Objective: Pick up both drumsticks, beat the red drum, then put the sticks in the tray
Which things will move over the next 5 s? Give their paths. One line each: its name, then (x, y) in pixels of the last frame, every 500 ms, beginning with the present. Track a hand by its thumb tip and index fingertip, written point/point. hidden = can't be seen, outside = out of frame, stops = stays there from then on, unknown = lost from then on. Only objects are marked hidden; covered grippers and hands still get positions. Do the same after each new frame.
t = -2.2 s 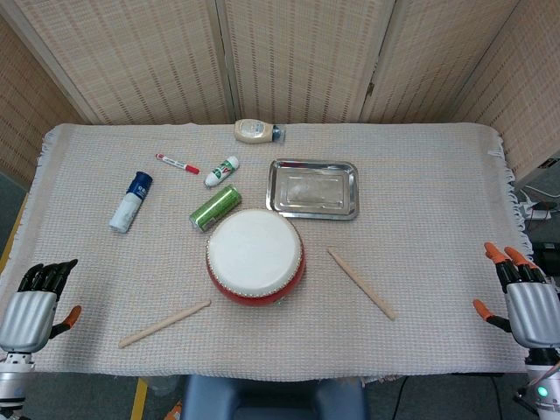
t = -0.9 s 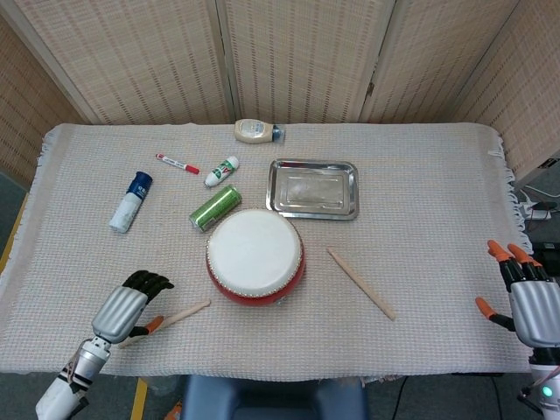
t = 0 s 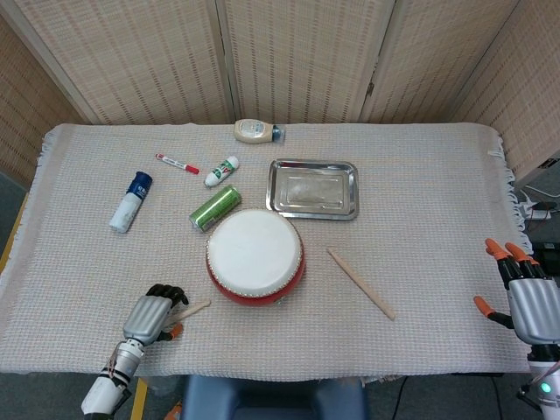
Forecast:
wooden drumstick: (165, 324) (165, 324) (165, 318) (152, 300) (143, 275) (121, 262) (114, 266) (109, 272) (108, 282) stops
left robot hand: (180, 326)/(187, 303) (182, 320)/(186, 307) (184, 319)/(188, 308) (167, 298)/(169, 286) (136, 271)/(144, 264) (112, 257)/(133, 258) (107, 255)/(114, 237) (114, 258)/(115, 255) (133, 271)/(130, 267) (141, 272)/(137, 269) (146, 275)/(142, 273)
right robot hand: (476, 298)/(487, 240) (475, 297)/(487, 240) (475, 297)/(487, 240) (475, 297)/(488, 239) (473, 297)/(487, 239) (473, 297)/(487, 240) (475, 295)/(490, 236) (478, 289)/(494, 230) (479, 291)/(496, 232) (480, 291)/(499, 232) (481, 291)/(501, 233)

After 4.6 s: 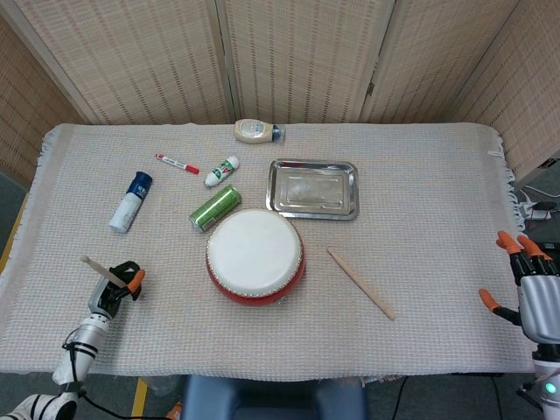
wooden drumstick: (361, 283) (361, 283) (361, 283) (361, 283) (361, 283) (361, 283) (361, 283) (361, 283) (361, 283) (365, 276) (368, 272)
left robot hand: (143, 271)/(138, 269) (147, 276)/(142, 273) (147, 277)/(143, 275) (142, 276)/(138, 274) (147, 283)/(136, 282) (138, 278)/(130, 280) (123, 276)/(118, 272) (118, 281)/(116, 272) (116, 284)/(118, 275) stops
right robot hand: (480, 291)/(500, 233) (482, 291)/(502, 233) (482, 291)/(501, 232) (480, 290)/(500, 232) (478, 289)/(498, 231) (477, 292)/(496, 233) (438, 311)/(442, 253) (400, 310)/(397, 260) (374, 305)/(368, 262) (370, 287)/(366, 254) (363, 275)/(360, 251)

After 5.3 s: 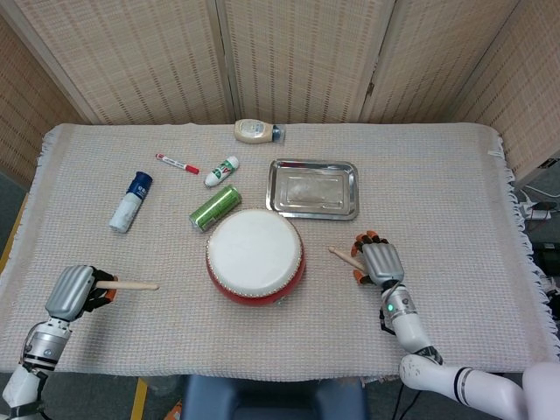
wooden drumstick: (109, 285) (108, 285) (107, 286) (106, 287) (110, 289) (114, 291) (116, 294) (117, 295) (117, 295) (117, 295) (124, 287)
wooden drumstick: (368, 271) (365, 274) (366, 267) (369, 252) (381, 250) (386, 248) (392, 252) (392, 254) (385, 257) (372, 259) (359, 252)
left robot hand: (115, 289)/(116, 278) (114, 290)/(116, 279) (113, 290)/(115, 280) (113, 291)/(115, 281) (116, 293)/(117, 283) (117, 296)/(118, 285) (119, 298)/(121, 288) (120, 299)/(122, 289) (120, 299)/(122, 289) (121, 299)/(122, 290) (124, 291)/(126, 281)
right robot hand: (355, 272)/(353, 254) (349, 276)/(346, 265) (355, 268)/(350, 255) (367, 248)/(358, 230) (387, 238)/(373, 223) (382, 248)/(368, 236) (372, 266)/(380, 253) (364, 276)/(379, 264) (356, 276)/(375, 273) (351, 272)/(367, 276) (349, 260)/(361, 261)

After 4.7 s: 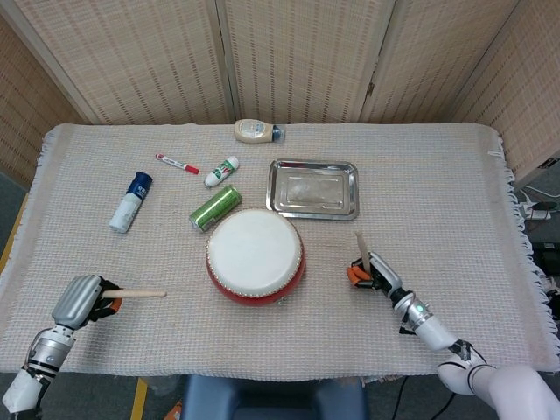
wooden drumstick: (117, 295) (129, 280) (146, 262) (172, 242) (192, 239) (191, 235) (199, 241) (198, 241) (192, 236) stops
wooden drumstick: (366, 261) (353, 245) (337, 232) (314, 223) (301, 215) (308, 228) (302, 221) stops
left robot hand: (121, 299)/(123, 290) (127, 284)/(130, 273) (138, 264)/(142, 253) (160, 242)/(163, 232) (177, 238)/(179, 228) (176, 236)/(178, 226) (183, 242)/(186, 232) (182, 243)/(185, 233) (178, 238)/(180, 229) stops
right robot hand: (348, 270)/(364, 276) (350, 251)/(358, 248) (347, 235)/(349, 226) (331, 223)/(331, 215) (320, 214)/(320, 206) (328, 225)/(326, 217) (320, 219)/(318, 209) stops

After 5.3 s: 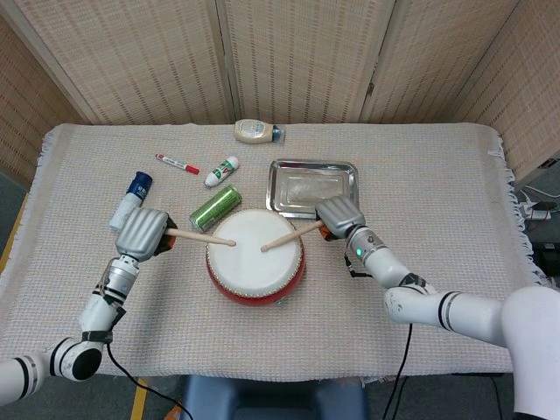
wooden drumstick: (186, 234) (197, 244) (194, 240) (192, 238) (197, 247) (171, 228) (161, 233) (151, 236) (149, 236) (151, 236) (168, 237)
wooden drumstick: (303, 231) (303, 220) (302, 227) (309, 228) (300, 221) (307, 230) (326, 200) (321, 191) (314, 194) (316, 200) (316, 202)
left robot hand: (174, 237)/(176, 228) (182, 245)/(184, 235) (180, 242)/(182, 232) (177, 239)/(180, 230) (183, 247)/(184, 238) (160, 231)/(162, 221) (151, 237)/(153, 226) (142, 240)/(144, 230) (140, 241)/(142, 230) (142, 240)/(144, 230) (156, 239)/(159, 228)
right robot hand: (320, 228)/(318, 219) (321, 219)/(319, 209) (319, 224)/(317, 215) (326, 226)/(324, 217) (318, 220)/(317, 210) (323, 228)/(321, 218) (342, 201)/(342, 192) (337, 194)/(338, 184) (327, 198)/(326, 178) (325, 204)/(318, 164) (324, 211)/(313, 168)

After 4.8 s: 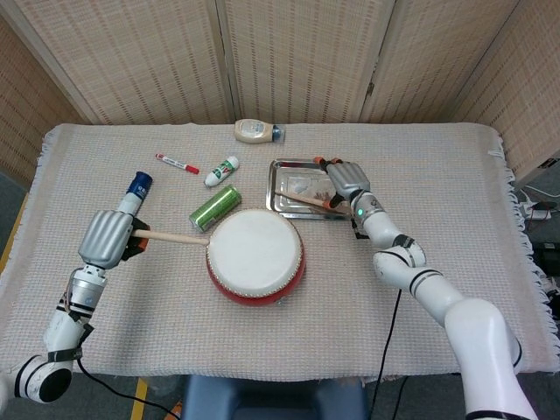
wooden drumstick: (156, 235) (193, 239) (226, 236) (241, 233) (235, 232) (233, 234) (234, 233) (236, 236) (245, 236) (278, 220) (323, 204)
left robot hand: (146, 239)/(149, 228) (176, 239)/(179, 228) (206, 236)/(209, 226) (218, 233)/(222, 223) (223, 236)/(227, 225) (226, 238)/(230, 227) (229, 239)/(232, 228) (229, 243)/(235, 220) (227, 243)/(243, 187) (210, 233)/(221, 181) (186, 229)/(190, 176)
right robot hand: (325, 203)/(316, 159) (324, 228)/(309, 186) (306, 251)/(290, 213) (278, 259)/(267, 227) (260, 253)/(256, 232) (251, 246)/(253, 233) (251, 243)/(254, 230) (254, 236)/(257, 228) (262, 229)/(266, 225) (296, 214)/(300, 210) (339, 200)/(344, 194)

